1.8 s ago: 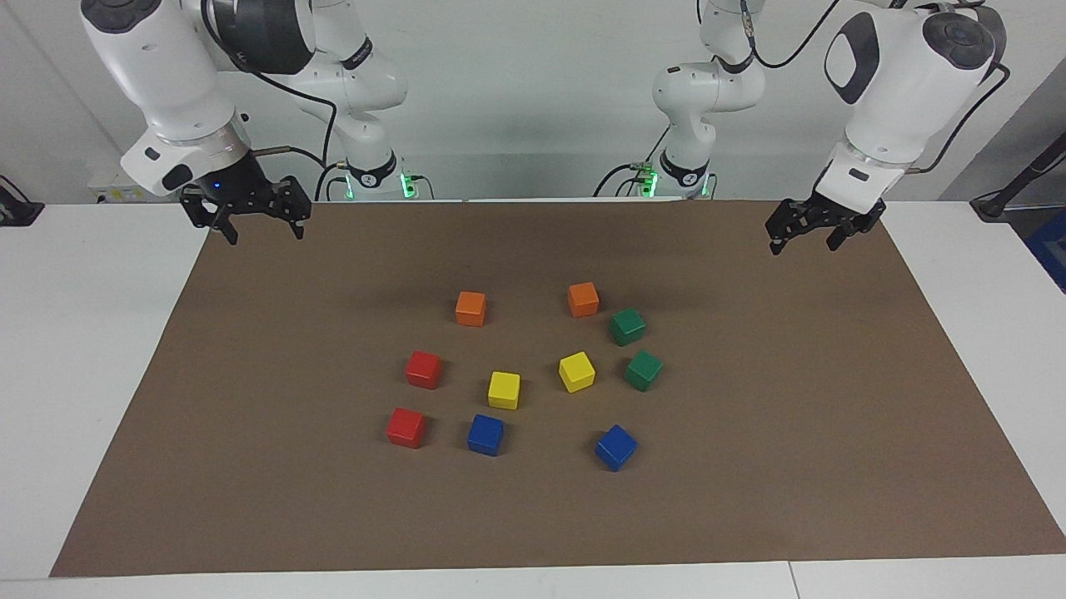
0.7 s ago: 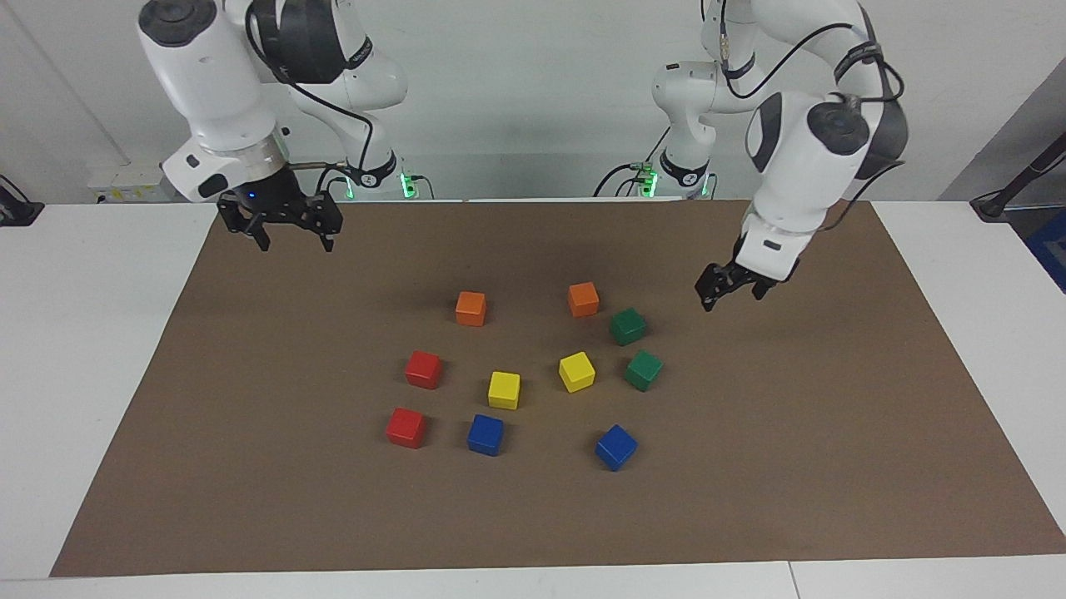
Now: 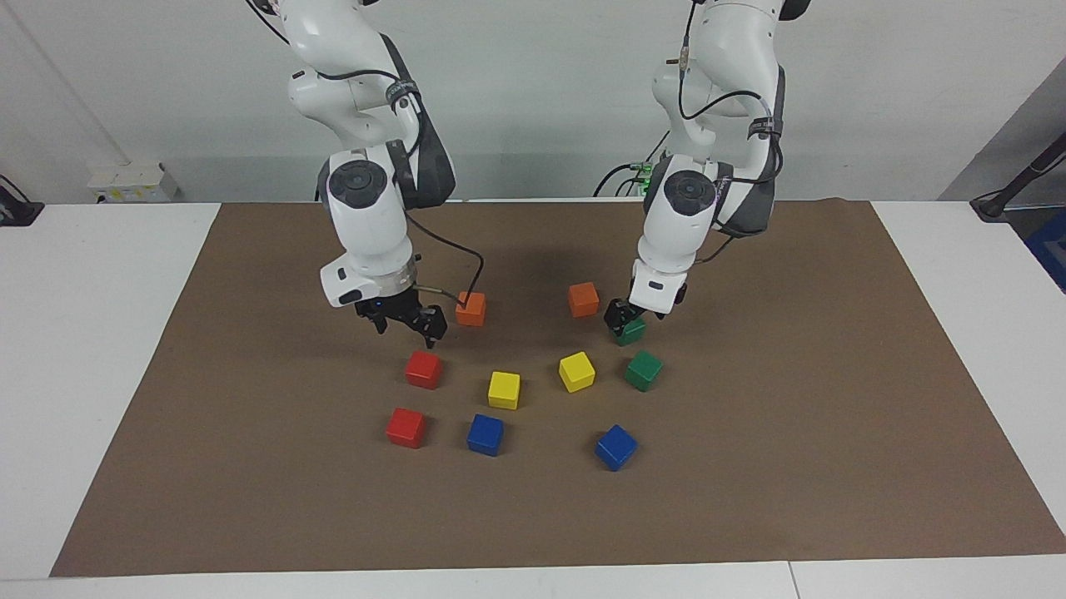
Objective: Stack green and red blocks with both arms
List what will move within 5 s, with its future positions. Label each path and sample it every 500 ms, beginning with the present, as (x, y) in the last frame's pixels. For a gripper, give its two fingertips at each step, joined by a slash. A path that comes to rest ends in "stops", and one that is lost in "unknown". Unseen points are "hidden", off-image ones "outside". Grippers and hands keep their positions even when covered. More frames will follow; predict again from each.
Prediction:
red block: (423, 369) (423, 369) (423, 369) (423, 369) (425, 368) (366, 359) (301, 363) stops
green block: (628, 326) (628, 326) (654, 326) (706, 327) (780, 329) (780, 337) (773, 343) stops
robot's left gripper: (619, 334)/(657, 318) (611, 336)/(648, 321) (610, 338)/(634, 326) (691, 333)/(714, 326) (769, 331)/(794, 329) (765, 338)/(790, 336) (759, 346)/(783, 345) (758, 346)/(800, 343) (695, 365)/(731, 341) (648, 393)/(677, 363) (633, 389)/(662, 361)
robot's right gripper: (384, 331)/(429, 345) (388, 349)/(432, 363) (398, 365)/(440, 378) (402, 370)/(439, 381) (413, 372)/(438, 379) (353, 364)/(380, 368) (290, 367)/(317, 369) (286, 368)/(314, 369) (272, 362)/(322, 361) (325, 366)/(376, 375) (377, 410)/(425, 423)

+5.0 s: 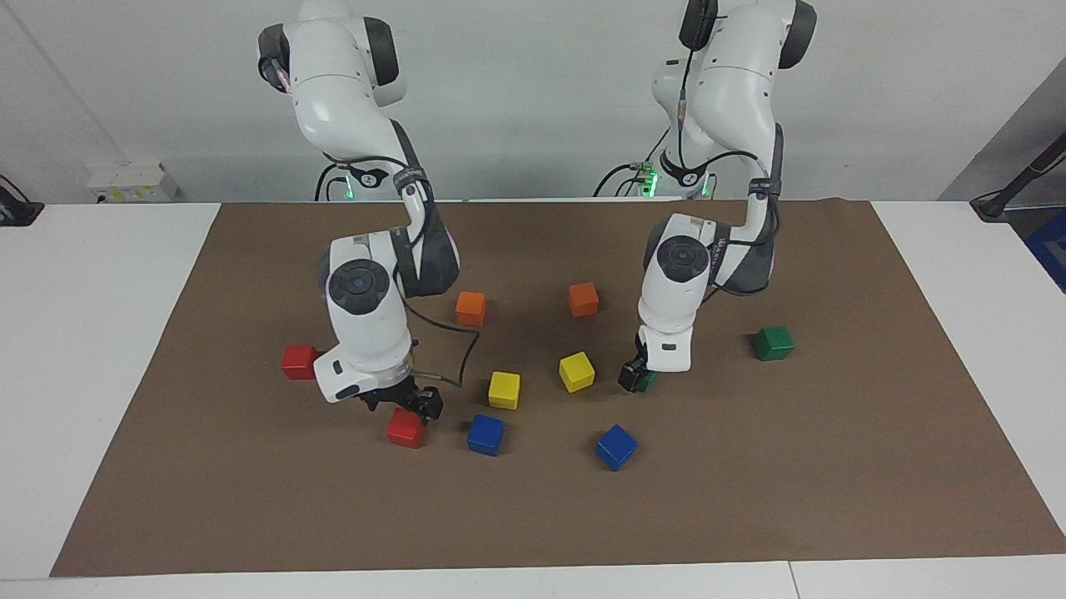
red block: (406, 428) (406, 428) (406, 428) (403, 428) (333, 391) (282, 354) stops
green block: (643, 369) (643, 369) (750, 334) (807, 322) (800, 328) (789, 329) stops
robot's left gripper: (634, 390)/(662, 362) (636, 386)/(652, 368) (732, 342)/(756, 331) (794, 323)/(821, 323) (783, 332)/(810, 332) (774, 333)/(800, 332) (768, 331)/(794, 330) (762, 329)/(807, 327) (789, 276)/(839, 274) (794, 243)/(847, 242) (786, 246)/(840, 245)
robot's right gripper: (375, 409)/(423, 422) (378, 427)/(425, 440) (385, 431)/(429, 443) (392, 433)/(418, 441) (323, 401)/(353, 403) (271, 358)/(300, 358) (272, 360)/(300, 360) (273, 360)/(302, 359) (277, 359)/(304, 359) (267, 357)/(313, 357) (262, 347)/(314, 345)

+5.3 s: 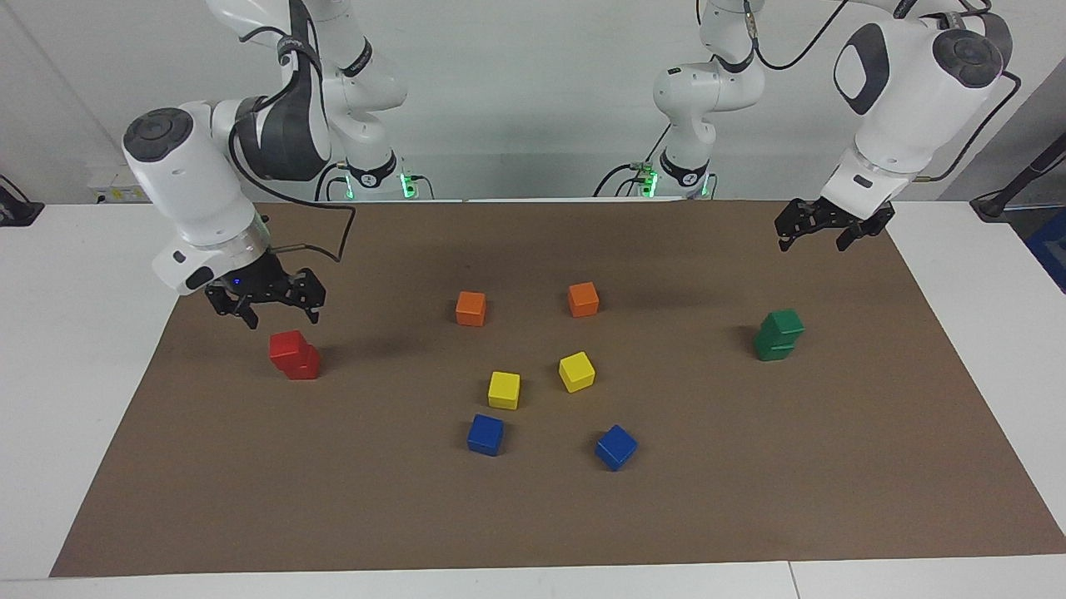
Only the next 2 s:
robot's right gripper: (256, 325)/(313, 320) (245, 291)/(305, 285) (241, 254)/(302, 248) (236, 230)/(297, 224) (229, 229)/(291, 224)

